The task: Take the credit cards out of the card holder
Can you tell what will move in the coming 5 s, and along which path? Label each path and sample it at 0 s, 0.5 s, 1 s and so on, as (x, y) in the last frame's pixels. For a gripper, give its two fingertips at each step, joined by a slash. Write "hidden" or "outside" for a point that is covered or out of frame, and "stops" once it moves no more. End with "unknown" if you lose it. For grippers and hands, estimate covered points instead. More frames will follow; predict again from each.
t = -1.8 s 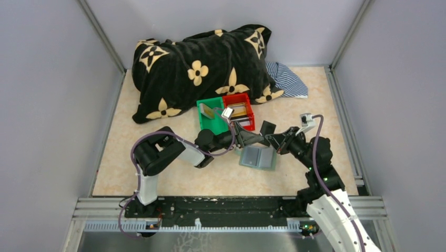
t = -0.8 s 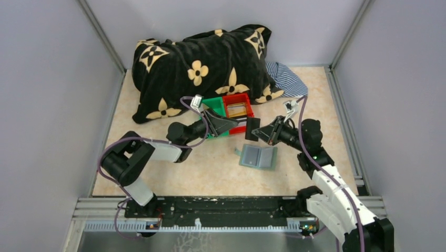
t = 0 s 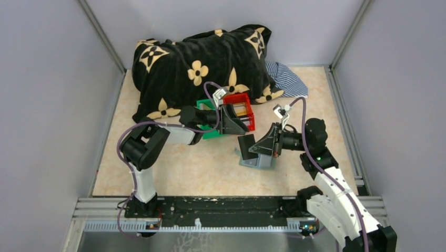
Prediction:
black credit card: (247, 147) (247, 149) (247, 150) (247, 153) (241, 141) (232, 100) (216, 106) (211, 111) (210, 105) (208, 109) (207, 109)
robot's left gripper: (248, 130)/(245, 133) (248, 129)/(245, 131) (250, 145)/(246, 147) (248, 149)/(247, 149) (242, 137)/(242, 137) (228, 95)/(228, 95) (214, 103)/(214, 103) (210, 108)/(210, 108) (211, 101)/(211, 101) (209, 105)/(209, 105) (207, 106)/(207, 106)
robot's right gripper: (248, 148)/(248, 148) (248, 152)/(248, 152) (247, 151)/(247, 151) (247, 155)/(247, 155) (248, 149)/(250, 147) (259, 140)/(263, 139) (259, 142)/(263, 141) stops

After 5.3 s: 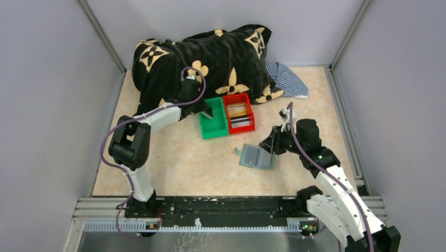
pale blue-green card holder: (258, 157) (258, 157) (258, 157) (258, 157) (258, 157) (258, 158) (258, 158) (259, 159) (262, 160) (265, 161) (266, 161)
robot's left gripper: (206, 106)/(206, 106) (205, 105)/(205, 105) (204, 106)/(205, 106) (202, 99)/(203, 99) (220, 109)/(221, 109) (242, 140)/(243, 140) (243, 151)/(244, 152) (249, 153)/(250, 153) (252, 155)/(252, 155) (256, 156)/(256, 156) (257, 157)/(257, 157)
robot's right gripper: (259, 144)/(263, 143) (259, 144)/(262, 143) (259, 144)/(262, 143) (259, 144)/(262, 143) (259, 150)/(265, 149) (261, 162)/(266, 163) (262, 162)/(265, 163) (262, 161)/(264, 162) (263, 158)/(265, 159) (262, 160)/(266, 161) (260, 158)/(269, 159)

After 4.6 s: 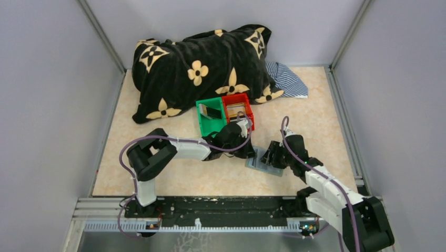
robot's left gripper: (256, 156)/(256, 156) (257, 157)/(257, 157) (258, 157)/(258, 157) (248, 151)/(248, 151) (249, 153)/(249, 153) (255, 156)/(255, 156) (258, 157)/(258, 157) (265, 158)/(265, 158) (269, 164)/(269, 164) (266, 161)/(266, 161) (250, 161)/(250, 161)
robot's right gripper: (261, 159)/(268, 161) (262, 158)/(267, 159) (265, 160)/(265, 160) (261, 161)/(261, 161) (261, 161)/(261, 161) (261, 161)/(261, 161) (261, 155)/(265, 156) (265, 147)/(270, 148) (268, 148)/(268, 148) (266, 160)/(266, 160) (263, 163)/(263, 163)

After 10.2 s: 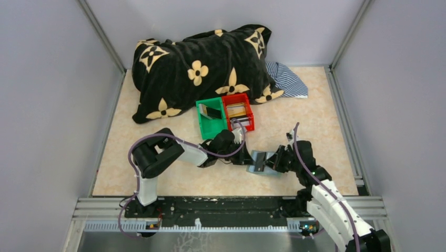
pale blue-green card holder: (266, 164) (268, 162) (271, 161) (273, 160) (272, 161) (269, 161) (263, 161) (256, 163) stops
dark grey credit card: (260, 162) (262, 161) (264, 161) (267, 160) (266, 159) (264, 160) (257, 160) (250, 163) stops
robot's left gripper: (255, 164)/(255, 164) (256, 164)/(256, 164) (256, 164)/(256, 164) (257, 164)/(257, 164) (250, 160)/(250, 160) (248, 159)/(248, 159) (242, 163)/(242, 163) (242, 158)/(242, 158) (242, 163)/(242, 163) stops
robot's right gripper: (264, 162)/(264, 162) (267, 162)/(267, 162) (270, 159)/(270, 159) (271, 160)/(271, 160) (271, 160)/(271, 160) (271, 160)/(271, 160) (265, 162)/(265, 162) (255, 163)/(255, 163) (255, 163)/(255, 163) (255, 161)/(256, 162) (256, 160)/(258, 161)

